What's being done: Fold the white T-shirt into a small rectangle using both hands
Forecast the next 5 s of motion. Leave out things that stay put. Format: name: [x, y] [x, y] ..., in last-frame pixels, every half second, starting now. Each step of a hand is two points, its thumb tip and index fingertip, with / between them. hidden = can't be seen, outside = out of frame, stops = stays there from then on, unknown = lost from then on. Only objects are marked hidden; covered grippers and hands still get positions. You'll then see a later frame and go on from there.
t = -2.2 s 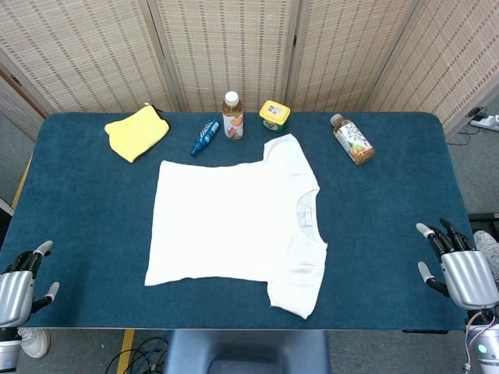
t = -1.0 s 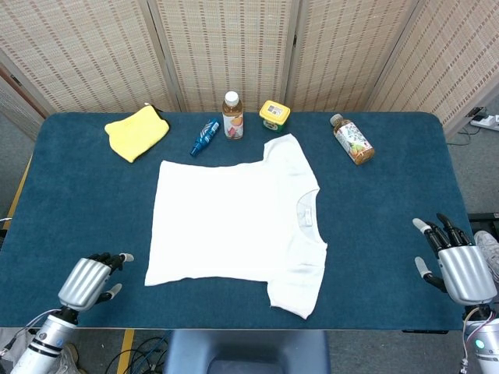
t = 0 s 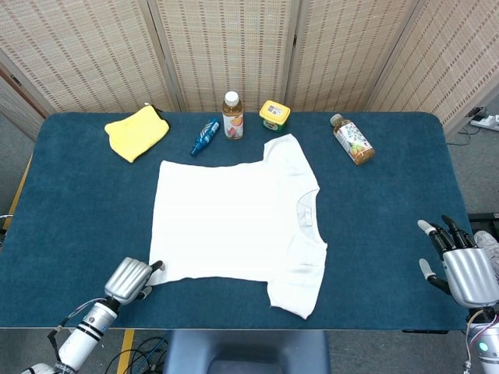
left robot hand: [150, 288]/[163, 267] [153, 284]/[165, 264] [154, 280]/[163, 263] [155, 276]/[163, 263] [157, 272]/[165, 262] [158, 272]/[165, 263] [158, 273]/[164, 264] [156, 273]/[163, 264] stops
right robot hand: [422, 261]/[420, 222] [425, 262]/[423, 223] [426, 262]/[424, 223] [424, 261]/[422, 222] [413, 264]/[407, 226] [379, 279]/[368, 251] [349, 289]/[338, 270] [330, 290]/[322, 274] [322, 287]/[315, 272] [320, 285]/[312, 271] [318, 284]/[310, 272]

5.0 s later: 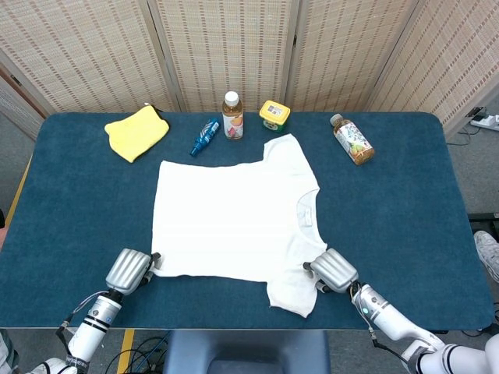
white T-shirt: [240, 224] [239, 223] [238, 223] [235, 237] [234, 259] [234, 277] [234, 285] [233, 279] [235, 271] [235, 265] [235, 261]
left robot hand: [153, 272]/[158, 263] [151, 271]/[157, 261] [142, 270]/[146, 260] [124, 283]/[129, 272] [106, 307]/[111, 296] [96, 328]/[100, 316] [94, 336]/[98, 324] [101, 320]/[105, 309] [122, 287]/[127, 278] [137, 259]/[142, 250] [140, 247]/[145, 237]
right robot hand: [318, 284]/[310, 272] [315, 281]/[310, 271] [317, 280]/[311, 271] [331, 291]/[326, 281] [352, 309]/[346, 299] [366, 326]/[360, 316] [370, 336]/[364, 326] [366, 328]/[360, 317] [354, 307]/[349, 297] [341, 287]/[335, 278] [332, 275]/[327, 265]

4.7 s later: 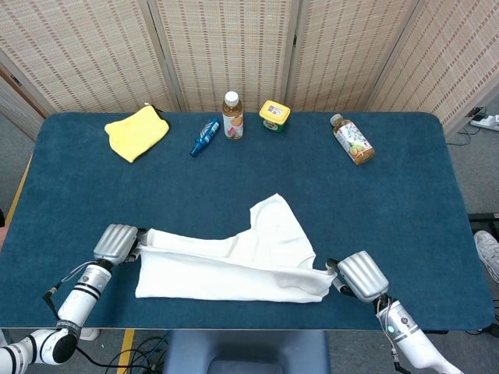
left robot hand: [140, 250]/[145, 241] [140, 245]/[145, 234] [136, 245]/[145, 210] [126, 245]/[129, 203] [120, 247]/[122, 205] [117, 248]/[118, 206] [114, 249]/[113, 207] [112, 249]/[111, 207] stops
right robot hand: [335, 280]/[330, 270] [329, 272]/[324, 262] [325, 269]/[319, 258] [318, 259]/[311, 248] [316, 247]/[310, 235] [308, 235]/[302, 224] [304, 229]/[298, 218] [307, 230]/[297, 200] [312, 239]/[296, 206] [311, 259]/[295, 238] [306, 258]/[293, 244]

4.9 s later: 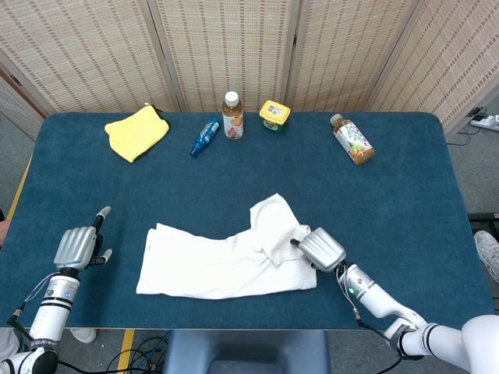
left robot hand: [110, 251]/[108, 208] [108, 251]/[107, 209] [106, 250]/[104, 208] [102, 251]/[99, 208] [99, 253]/[96, 211] [97, 253]/[94, 210] [103, 251]/[104, 210] [114, 248]/[125, 217] [127, 249]/[143, 228] [139, 251]/[157, 235] [143, 251]/[161, 238]
right robot hand: [306, 259]/[293, 244] [302, 254]/[295, 244] [294, 228]/[288, 218] [290, 213]/[284, 202] [286, 205]/[281, 194] [283, 202]/[275, 182] [290, 198]/[279, 171] [315, 205]/[303, 175] [344, 222]/[333, 191] [350, 226]/[339, 196] [355, 227]/[345, 196]

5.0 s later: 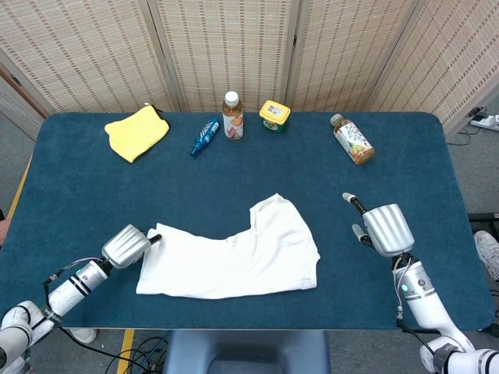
right robot hand: [355, 227]/[345, 196] [340, 222]/[328, 193] [306, 212]/[295, 188] [290, 210]/[278, 187] [286, 210]/[277, 194] [290, 212]/[282, 199] [298, 231]/[289, 219] [306, 256]/[296, 245] [313, 246]/[298, 223] [324, 233]/[306, 200] [329, 233]/[313, 200]

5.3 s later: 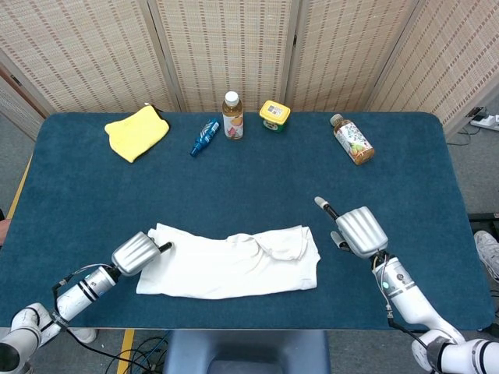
white T-shirt: [229, 263] [229, 263] [229, 263] [224, 262] [212, 260] [207, 261] [218, 260] [233, 259] [241, 260] [246, 260] [247, 261]
left robot hand: [155, 256]/[172, 245] [158, 256]/[170, 249] [156, 254]/[165, 250] [144, 254]/[152, 249] [120, 253]/[127, 247] [116, 252]/[122, 245] [150, 245]/[157, 238] [198, 241]/[205, 235] [241, 247]/[248, 241] [264, 246]/[270, 241] [274, 252]/[283, 238]
right robot hand: [333, 234]/[317, 199] [335, 236]/[320, 201] [335, 237]/[319, 202] [335, 238]/[319, 203] [336, 238]/[320, 203] [340, 235]/[325, 199] [353, 231]/[341, 193] [368, 229]/[357, 190] [376, 227]/[366, 188] [382, 227]/[374, 187] [384, 227]/[377, 186]

